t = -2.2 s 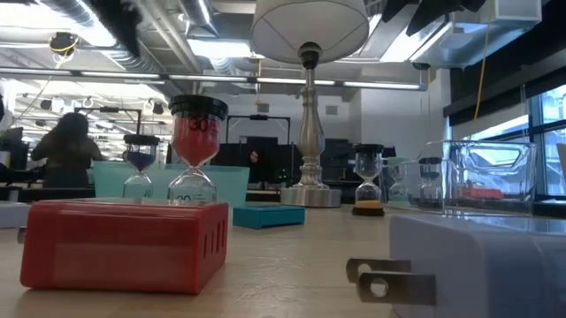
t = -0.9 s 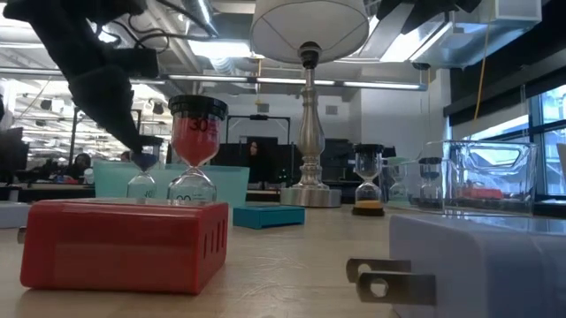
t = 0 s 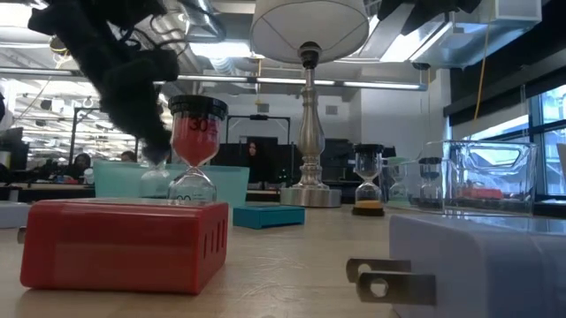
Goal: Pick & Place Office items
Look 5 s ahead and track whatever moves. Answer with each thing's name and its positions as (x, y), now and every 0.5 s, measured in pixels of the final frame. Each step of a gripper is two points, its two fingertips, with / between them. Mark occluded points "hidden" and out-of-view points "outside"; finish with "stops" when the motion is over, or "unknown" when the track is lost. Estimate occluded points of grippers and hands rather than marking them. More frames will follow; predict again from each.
purple sand hourglass: (156, 168) (250, 138) (307, 175) (315, 178) stops
robot's left gripper: (166, 153)/(171, 150) (255, 124)/(264, 116) (309, 160)/(322, 157) (316, 164)/(329, 163) (320, 153)/(336, 149) (300, 108)/(308, 99) (223, 29)/outside (135, 78)/(117, 57) (152, 86)/(138, 75) (170, 120)/(155, 106) (192, 119)/(178, 110)
robot's right gripper: (380, 19)/(403, 35) (380, 19)/(403, 35) (381, 20)/(404, 36) (382, 20)/(404, 36) (382, 20)/(404, 36) (383, 21)/(402, 35) (392, 46)/(410, 56) (373, 31)/(392, 47) (357, 12)/(379, 37) (356, 12)/(379, 38) (354, 17)/(377, 40)

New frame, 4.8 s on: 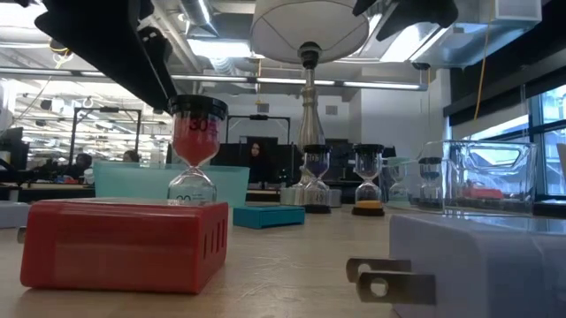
red sand hourglass: (195, 165) (196, 165) (198, 164) (218, 149) (288, 121) (338, 141) (341, 161) (322, 176) (315, 178) stops
robot's left gripper: (182, 116)/(166, 108) (206, 130)/(198, 119) (210, 132)/(202, 121) (213, 112)/(208, 106) (296, 94)/(304, 84) (346, 118)/(353, 108) (338, 139)/(347, 131) (320, 153)/(334, 147) (310, 156)/(324, 153) (311, 151)/(330, 144) (270, 83)/(286, 63)

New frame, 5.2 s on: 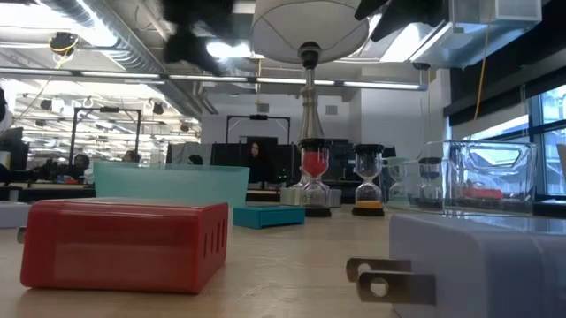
small red charger: hidden hidden hidden hidden hidden hidden (125, 203) (190, 127) (181, 146) (181, 170) hidden
robot's left gripper: (223, 77)/(236, 50) (85, 90)/(110, 77) (77, 148)/(121, 142) (74, 200)/(118, 205) (83, 191)/(128, 193) (97, 214)/(142, 218) (125, 207)/(145, 209) (189, 132)/(206, 128) (182, 145)/(197, 145) (178, 168)/(193, 170) (177, 167)/(194, 170)
robot's right gripper: (357, 19)/(373, 40) (350, 23)/(368, 42) (347, 25)/(366, 43) stops

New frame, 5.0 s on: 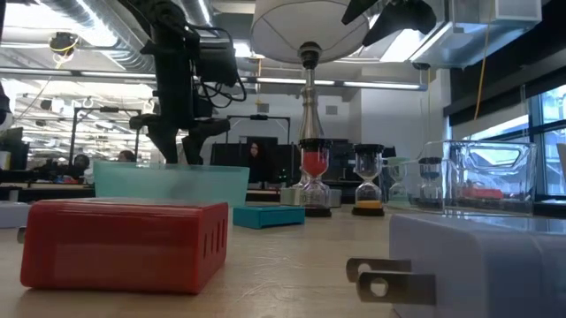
teal charger: (269, 216) (269, 216) (269, 216) (269, 216) (269, 216) (272, 215) (276, 138) (225, 107) (186, 134) (174, 163) (164, 186)
robot's left gripper: (177, 167)/(194, 170) (199, 154)/(216, 154) (276, 123)/(288, 111) (279, 180)/(302, 167) (265, 221)/(291, 221) (269, 219)/(284, 222) (295, 140)/(312, 139) (217, 99)/(232, 98) (176, 155)/(189, 158) (154, 187)/(168, 190) (151, 187)/(167, 192)
robot's right gripper: (344, 23)/(364, 45) (344, 23)/(364, 45) (346, 25)/(364, 45) (348, 23)/(362, 45) (350, 22)/(361, 44) (350, 23)/(361, 44) (352, 23)/(362, 45) (349, 23)/(361, 43) (345, 25)/(361, 42) (343, 31)/(361, 47) (341, 37)/(361, 51)

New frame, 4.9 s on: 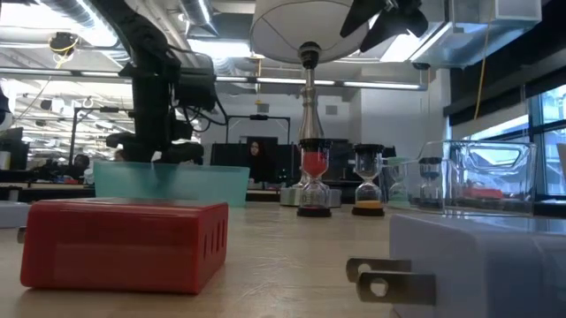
orange sand hourglass: (368, 180) (368, 180) (368, 180) (368, 180) (368, 180) (368, 180) (368, 179) (369, 166) (378, 148) (415, 103) (425, 143)
robot's left gripper: (151, 188)/(166, 192) (161, 164)/(176, 168) (196, 89)/(209, 83) (193, 63)/(206, 55) stops
robot's right gripper: (342, 36)/(361, 51) (342, 36)/(358, 53) (337, 54)/(360, 71) (331, 103)/(357, 113) (335, 124)/(362, 132) (339, 142)/(366, 145) (345, 162)/(370, 161) (353, 163)/(370, 161) (358, 113)/(375, 116) (407, 77)/(425, 79) (417, 137)/(435, 136)

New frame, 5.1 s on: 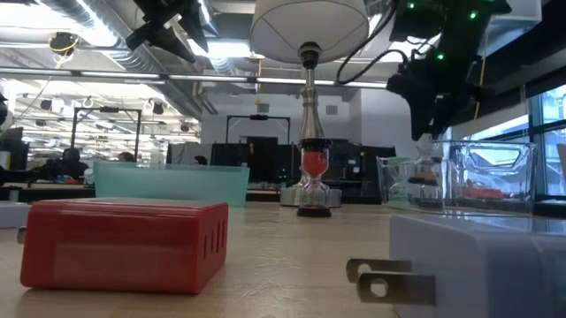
orange sand hourglass: (425, 155) (425, 162) (425, 170) (422, 174) (425, 181) stops
robot's right gripper: (413, 140)/(432, 140) (410, 150)/(429, 148) (405, 154)/(424, 153) (403, 158)/(422, 156) (402, 158)/(424, 155) (382, 111)/(403, 113) (327, 50)/(340, 70) (302, 100)/(333, 122) (297, 132)/(329, 146) (293, 149)/(326, 159) (293, 155)/(325, 163)

